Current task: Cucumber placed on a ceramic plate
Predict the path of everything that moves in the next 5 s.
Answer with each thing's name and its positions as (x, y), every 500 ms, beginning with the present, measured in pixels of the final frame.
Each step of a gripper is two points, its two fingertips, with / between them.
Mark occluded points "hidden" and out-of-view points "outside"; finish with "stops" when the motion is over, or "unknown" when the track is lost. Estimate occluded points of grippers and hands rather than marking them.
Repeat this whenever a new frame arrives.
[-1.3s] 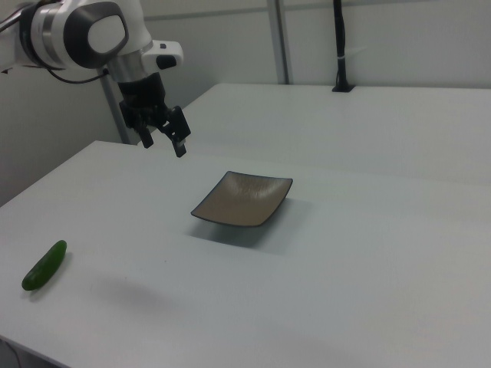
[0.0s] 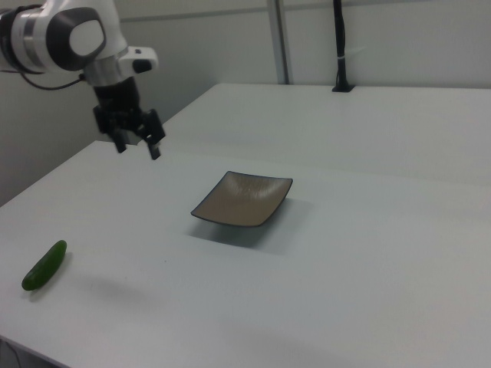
green cucumber: (45, 266) (45, 266) (45, 266) (45, 266) (45, 266) (45, 266) (45, 266) (45, 258) (44, 247) (43, 235) (65, 215)
gripper: (156, 157)/(125, 152) (106, 178)/(72, 176) (62, 208)/(25, 206) (60, 230)/(25, 228) (64, 247)/(33, 242) (61, 258)/(30, 252) (55, 262)/(24, 257) (57, 268)/(31, 264) (53, 270)/(38, 268) (52, 251)/(38, 249) (59, 211)/(44, 208)

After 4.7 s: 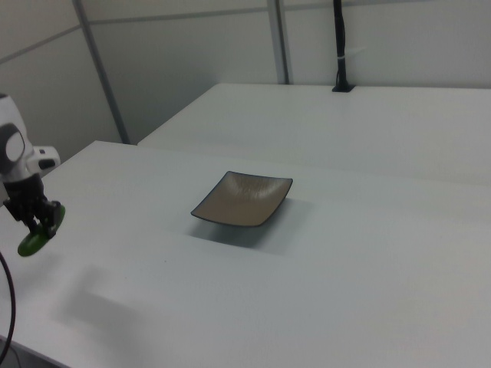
green cucumber: (42, 232) (75, 208) (108, 185) (143, 166) (185, 169) (224, 172) (232, 177) (238, 185) (243, 193) stops
gripper: (51, 237)/(37, 235) (69, 199)/(54, 196) (111, 174)/(96, 170) (158, 168)/(143, 166) (210, 170)/(195, 169) (235, 177)/(221, 175) (242, 180)/(227, 179) (250, 179)/(226, 176) (243, 152)/(212, 148) (186, 143)/(150, 137) (167, 154)/(134, 142)

